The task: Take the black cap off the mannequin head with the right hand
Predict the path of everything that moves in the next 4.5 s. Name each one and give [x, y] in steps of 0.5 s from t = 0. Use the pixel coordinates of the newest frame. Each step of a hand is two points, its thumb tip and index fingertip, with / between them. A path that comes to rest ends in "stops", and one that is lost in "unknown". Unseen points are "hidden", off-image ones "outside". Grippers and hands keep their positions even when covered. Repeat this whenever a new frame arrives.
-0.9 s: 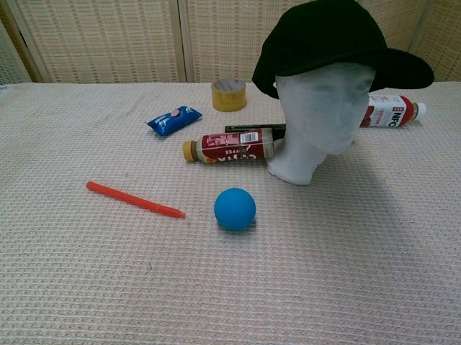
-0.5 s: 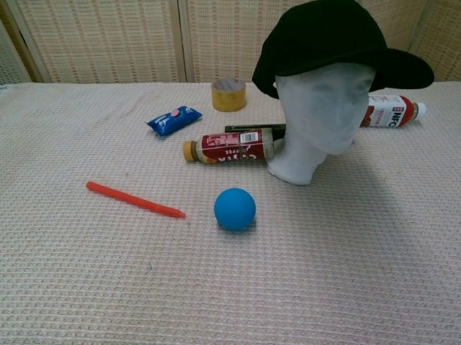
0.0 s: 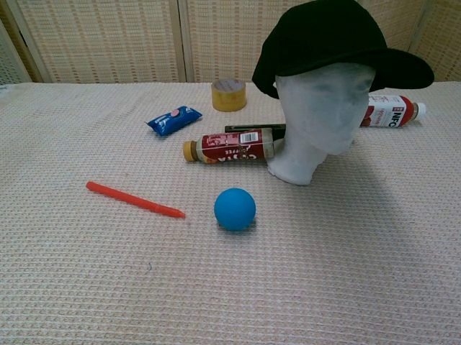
black baseball cap: [336, 47] [336, 47] [336, 47] [335, 42] [341, 18] [373, 4] [425, 23] [432, 91] [419, 120] [411, 142]
right black robot hand: outside outside [390, 98]/[393, 52] [382, 79]/[394, 57] [388, 33]/[402, 21] outside outside outside [439, 144]/[452, 123] [446, 83]/[460, 63]

